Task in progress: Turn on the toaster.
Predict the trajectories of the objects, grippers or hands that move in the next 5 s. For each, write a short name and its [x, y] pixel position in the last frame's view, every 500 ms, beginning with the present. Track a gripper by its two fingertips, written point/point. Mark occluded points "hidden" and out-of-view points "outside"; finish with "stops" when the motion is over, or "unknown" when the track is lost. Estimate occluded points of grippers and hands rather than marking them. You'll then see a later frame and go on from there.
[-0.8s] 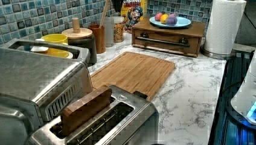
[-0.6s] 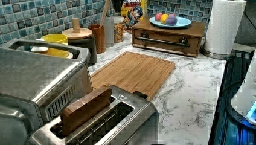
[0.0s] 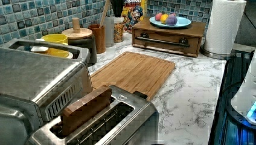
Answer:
brown toy bread slice: [87, 112] [87, 112] [87, 112] [87, 112] [87, 112] [87, 112] [87, 112] [87, 112] [86, 115] [85, 120] [85, 125]
black robot gripper: [117, 17]/[119, 16] [116, 26]/[118, 25] [122, 39]/[123, 38] [136, 55]/[138, 53] [133, 65]/[134, 63] [141, 80]/[142, 78] [147, 90]/[148, 88] [145, 94]/[147, 91] [143, 100]/[144, 97] [141, 107]/[142, 105] [138, 113]/[140, 111]

